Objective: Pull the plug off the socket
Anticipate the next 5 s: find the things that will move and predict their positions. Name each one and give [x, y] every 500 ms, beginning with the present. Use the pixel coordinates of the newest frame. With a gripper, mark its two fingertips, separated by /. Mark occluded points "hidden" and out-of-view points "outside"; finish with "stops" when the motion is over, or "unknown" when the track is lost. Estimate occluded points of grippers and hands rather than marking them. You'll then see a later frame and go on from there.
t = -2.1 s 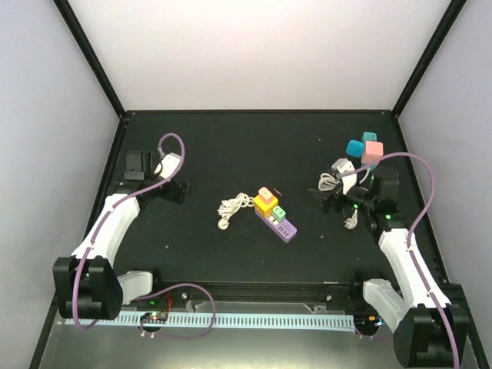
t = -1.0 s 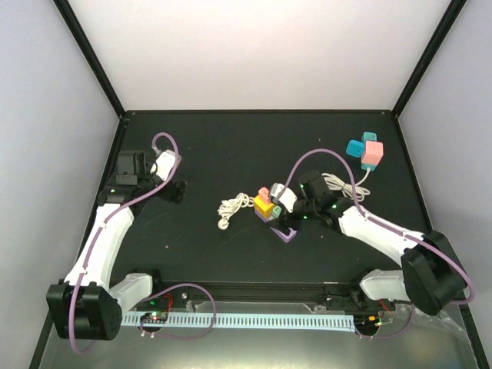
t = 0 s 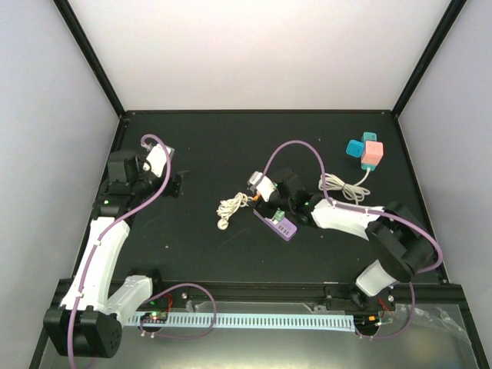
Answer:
small pink plug: hidden [264, 194] [264, 194] [255, 192] [242, 194] [241, 194] [241, 194] [241, 194] [241, 193] [237, 192] [233, 192]
small green plug: [278, 214] hidden hidden hidden hidden [255, 211] [255, 211] [254, 211] [253, 210] [249, 209] [245, 207]
yellow cube adapter: [264, 203] [264, 203] [264, 203] [256, 201] [243, 203] [243, 205] [242, 205] [242, 204] [242, 204] [238, 202] [233, 202]
purple power strip: [275, 222] [275, 222] [275, 222] [268, 220] [256, 221] [255, 222] [255, 222] [255, 222] [253, 221] [249, 220] [245, 219]
knotted white cord: [232, 208] [232, 208] [232, 208] [225, 210] [213, 212] [211, 213] [210, 214] [208, 214] [207, 215] [202, 217] [201, 217]
left gripper: [178, 196]/[187, 172] [178, 196]/[188, 171] [178, 196]/[188, 171] [180, 197]/[191, 173] [189, 205]/[204, 182] [223, 213]/[234, 199] [234, 211]/[245, 197] [237, 203]/[245, 192] [237, 199]/[245, 191] [233, 198]/[241, 190] [230, 197]/[237, 189]
right gripper: [254, 211]/[268, 200] [264, 218]/[272, 204] [268, 223]/[277, 209] [260, 219]/[271, 206] [247, 224]/[259, 211] [248, 225]/[260, 213] [249, 225]/[260, 213] [249, 225]/[260, 213] [248, 225]/[258, 212] [243, 223]/[254, 211] [240, 222]/[251, 210]

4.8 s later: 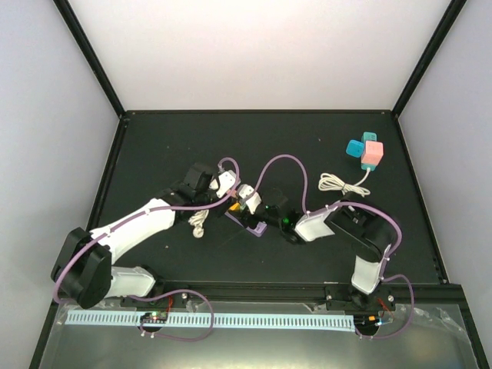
small pink plug: [234, 193] [232, 191] [230, 188] [210, 175] [174, 172] [144, 193] [138, 207] [137, 208] [139, 206] [140, 206] hidden
left gripper: [231, 198]/[238, 189] [229, 196]/[236, 188] [227, 193]/[234, 185] [207, 181]/[214, 172] [171, 178]/[178, 170] [141, 195]/[150, 192] [133, 205]/[144, 206] [132, 205]/[144, 208] [140, 200]/[157, 202] [179, 204]/[191, 193] [226, 219]/[235, 204]
right gripper: [241, 222]/[251, 210] [239, 221]/[250, 209] [238, 220]/[248, 208] [239, 222]/[249, 209] [241, 226]/[252, 211] [242, 225]/[252, 211] [243, 221]/[251, 208] [248, 222]/[245, 209] [258, 224]/[246, 211] stops

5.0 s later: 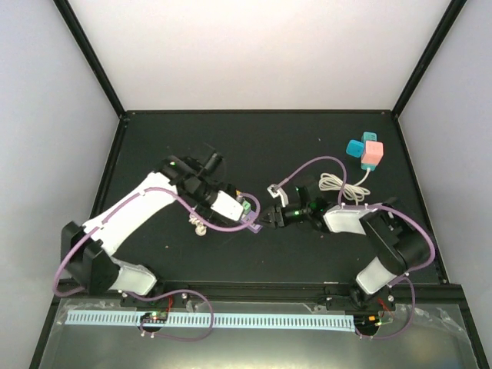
small green plug: [244, 206] hidden hidden hidden hidden hidden hidden hidden [175, 196] hidden hidden
left gripper: [230, 221]/[238, 206] [237, 215]/[247, 203] [240, 212]/[250, 202] [240, 211]/[248, 202] [240, 211]/[248, 202] [240, 211]/[248, 202] [235, 206]/[243, 197] [197, 200]/[203, 190] [172, 201]/[176, 190] [164, 202]/[167, 191] [159, 200]/[163, 186]
right gripper: [260, 224]/[258, 217] [260, 224]/[259, 216] [260, 224]/[259, 215] [260, 223]/[259, 214] [259, 221]/[257, 212] [258, 219]/[254, 210] [258, 218]/[254, 209] [258, 216]/[252, 207] [258, 212]/[249, 203] stops

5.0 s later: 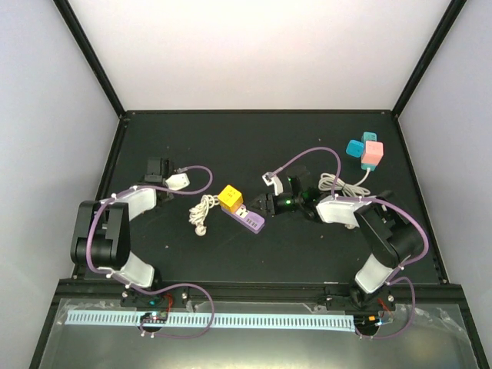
left gripper: [158, 200]/[163, 186] [165, 196]/[174, 180] [172, 193]/[186, 174] [195, 202]/[210, 185] [211, 208]/[225, 190] [223, 212]/[236, 192] [232, 212]/[242, 192] stops
right gripper: [258, 212]/[249, 203] [261, 214]/[250, 203] [264, 215]/[250, 202] [254, 230]/[244, 218] [253, 236]/[245, 223] [256, 237]/[249, 224] [257, 238]/[251, 224] [256, 233]/[248, 219] [255, 227]/[245, 213] stops

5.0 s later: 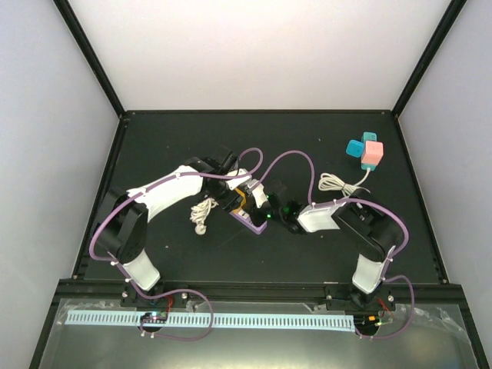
yellow cube adapter: [235, 200] [235, 195] [221, 188] [176, 195] [145, 221] [145, 224] [155, 219] [162, 213] stops
purple power strip: [246, 216] [244, 216] [244, 215] [244, 214] [244, 214] [244, 214] [244, 214] [244, 214] [244, 214] [246, 213] [258, 209]
left gripper: [233, 211]/[242, 191] [232, 206]/[242, 186] [216, 200]/[227, 179] [175, 205]/[180, 186] [152, 227]/[143, 211] [155, 228]/[143, 213] [164, 222]/[152, 206] [173, 211]/[170, 197] [177, 202]/[191, 189] [180, 200]/[195, 186] [181, 201]/[196, 186]
right gripper: [254, 224]/[245, 209] [253, 224]/[244, 209] [254, 224]/[244, 210] [254, 223]/[241, 209] [255, 221]/[241, 206] [262, 214]/[249, 199] [264, 213]/[251, 198] [260, 216]/[248, 201] [250, 222]/[246, 207] [242, 224]/[254, 209] [259, 221]/[268, 206]

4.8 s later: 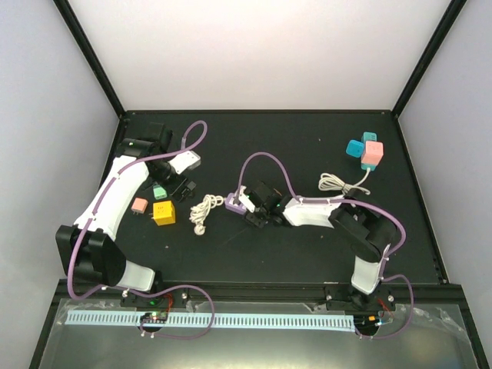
purple power strip: [248, 209] [276, 210] [304, 211] [310, 211] stops
knotted white cord: [204, 212] [229, 207] [255, 201] [261, 200] stops
teal power strip with adapters: [368, 151] [368, 151] [368, 151] [368, 151] [368, 151] [368, 151] [368, 151] [368, 151] [368, 151] [360, 148] [287, 150]
bundled white cord: [344, 192] [344, 192] [344, 192] [344, 192] [344, 192] [344, 188] [344, 187] [344, 187] [342, 180] [312, 160] [239, 170]
right gripper: [248, 221]/[257, 205] [281, 223]/[289, 207] [314, 225]/[321, 208] [339, 206]/[337, 194] [353, 195]/[345, 185] [353, 187]/[343, 178] [337, 176]/[327, 167] [342, 186]/[333, 176] [347, 182]/[340, 175] [317, 162]/[311, 156] [243, 173]/[237, 166]

